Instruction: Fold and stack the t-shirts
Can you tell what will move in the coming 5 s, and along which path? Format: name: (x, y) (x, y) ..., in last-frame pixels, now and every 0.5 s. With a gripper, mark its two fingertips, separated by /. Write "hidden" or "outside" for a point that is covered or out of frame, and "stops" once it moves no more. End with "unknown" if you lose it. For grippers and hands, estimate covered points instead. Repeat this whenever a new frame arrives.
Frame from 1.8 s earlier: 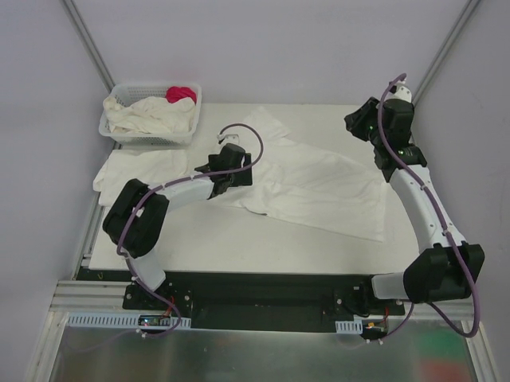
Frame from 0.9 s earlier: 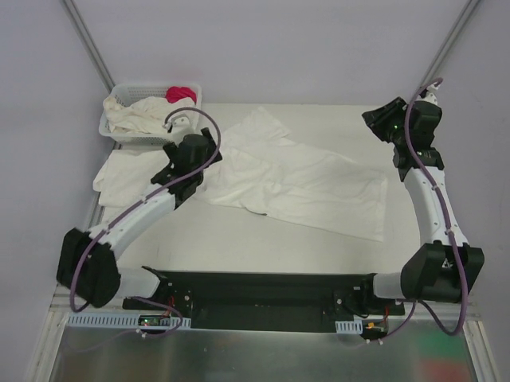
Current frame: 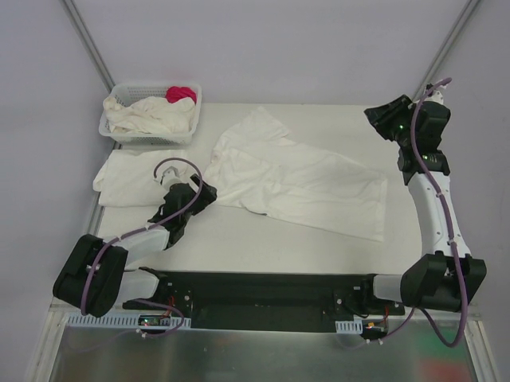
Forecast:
white t-shirt: (293, 177) (293, 177) (293, 177) (293, 177) (293, 177) (293, 177) (289, 176) (280, 176) (273, 176) stops
robot's left gripper: (195, 200)/(214, 189) (199, 202)/(215, 189) (195, 198)/(209, 184) (197, 193)/(209, 179) (195, 192)/(207, 178) (193, 190)/(199, 183) (192, 180)/(193, 179) (176, 165)/(176, 164) (170, 162)/(177, 153) (220, 137)/(228, 132) (255, 147)/(263, 143)
robot's right gripper: (367, 111)/(371, 115) (378, 109)/(382, 113) (384, 111)/(388, 115) (391, 113)/(394, 116) (393, 113)/(396, 116) (393, 117)/(395, 120) (391, 116)/(395, 121) (389, 117)/(393, 122) (375, 129)/(380, 134) (355, 158)/(360, 165) (362, 175)/(368, 183)

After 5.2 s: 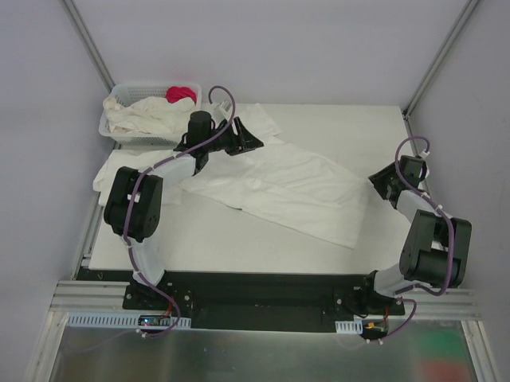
white t-shirt: (273, 176) (273, 176) (273, 176) (273, 175) (279, 174) (287, 173) (293, 173) stops
robot's left gripper: (256, 146)/(263, 143) (255, 144)/(263, 142) (256, 142)/(263, 140) (257, 143)/(264, 140) (255, 148)/(262, 145) (250, 148)/(258, 146) (248, 149)/(257, 147) (237, 119)/(246, 117) (229, 129)/(239, 127) (241, 117)/(253, 114) (245, 124)/(256, 121)
robot's right gripper: (371, 177)/(376, 185) (372, 179)/(376, 186) (369, 178)/(373, 185) (361, 180)/(361, 180) (371, 172)/(371, 172) (395, 168)/(395, 169) (400, 157)/(403, 163) (354, 177)/(360, 182) (365, 190)/(370, 195) (368, 171)/(373, 176) (368, 171)/(373, 175)

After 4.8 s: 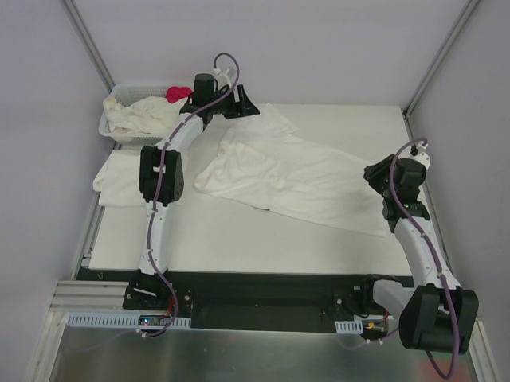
white t-shirt: (293, 174) (293, 174) (293, 178) (292, 182) (292, 182) (291, 182) (291, 184) stops
robot's left gripper: (247, 113)/(258, 111) (239, 155)/(251, 151) (236, 166)/(246, 162) (230, 181)/(241, 177) (235, 139)/(248, 137) (227, 142)/(238, 138) (225, 154)/(236, 149) (220, 164)/(231, 158) (223, 126)/(236, 122) (223, 125)/(235, 119) (217, 129)/(231, 126)
robot's right gripper: (367, 168)/(372, 173) (377, 166)/(383, 171) (391, 146)/(397, 152) (403, 143)/(409, 149) (390, 142)/(396, 149) (385, 144)/(392, 150) (393, 142)/(400, 149) (401, 138)/(408, 146) (399, 138)/(406, 146) (398, 141)/(405, 148) (400, 144)/(408, 151)

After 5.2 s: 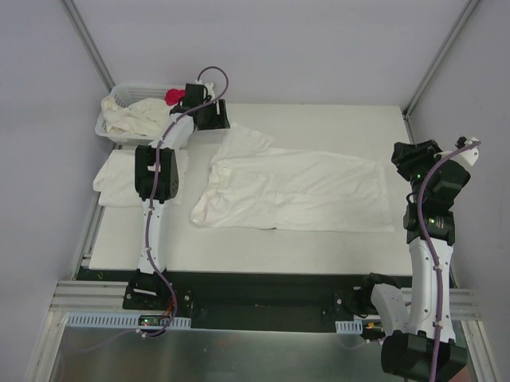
robot's left gripper: (213, 127)/(228, 126) (218, 133)/(232, 132) (224, 134)/(237, 132) (231, 133)/(244, 130) (236, 134)/(242, 132) (238, 137)/(239, 137) (236, 153)/(237, 152) (241, 159)/(241, 159) (241, 155)/(241, 155) (230, 139)/(234, 138) (227, 136)/(231, 136)
robot's right gripper: (398, 143)/(406, 151) (398, 139)/(405, 146) (398, 137)/(405, 145) (399, 136)/(406, 144) (403, 137)/(410, 144) (405, 137)/(412, 144) (400, 137)/(406, 144) (391, 140)/(397, 147) (389, 134)/(395, 143) (385, 142)/(390, 151) (384, 144)/(389, 153)

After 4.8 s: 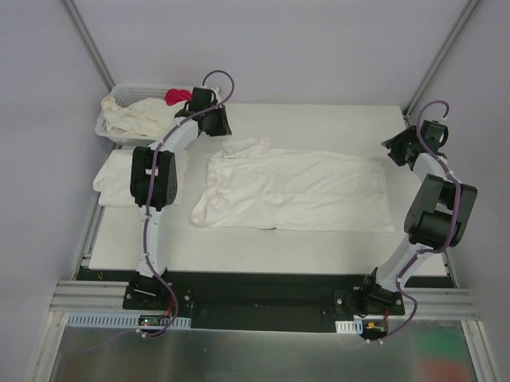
robot's left gripper: (227, 133)/(231, 133) (222, 139)/(228, 138) (216, 139)/(224, 137) (217, 142)/(224, 141) (222, 142)/(229, 141) (228, 143)/(229, 143) (229, 143)/(229, 143) (229, 141)/(230, 141) (228, 130)/(229, 130) (228, 125)/(228, 125) (226, 123)/(227, 122)
robot's right gripper: (384, 144)/(389, 153) (387, 140)/(392, 149) (389, 141)/(395, 150) (389, 140)/(395, 150) (389, 139)/(394, 148) (390, 139)/(395, 148) (392, 140)/(397, 149) (394, 143)/(400, 154) (389, 155)/(395, 167) (377, 157)/(384, 169) (377, 156)/(380, 161)

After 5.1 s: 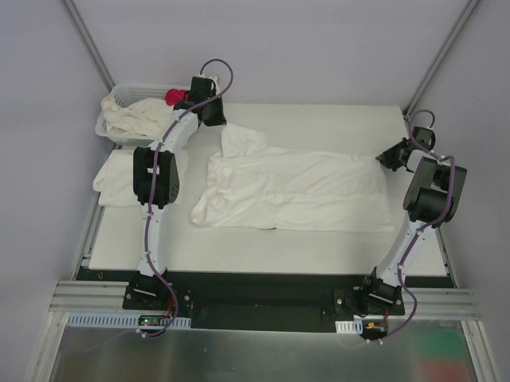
robot's left gripper: (226, 123)/(226, 123) (224, 124)/(225, 124) (223, 121)/(224, 121) (223, 122)/(224, 122) (223, 122)/(224, 122) (223, 122)/(223, 122) (223, 122)/(223, 122) (221, 122)/(222, 122) (221, 120)/(222, 120) (222, 121)/(223, 120) (220, 109)/(220, 109)
robot's right gripper: (378, 158)/(379, 159) (381, 154)/(381, 154) (382, 150)/(383, 153) (383, 144)/(385, 148) (379, 145)/(381, 150) (376, 147)/(377, 149) (376, 149)/(376, 149) (379, 151)/(379, 151) (382, 146)/(382, 146) (385, 139)/(385, 139) (388, 134)/(388, 134)

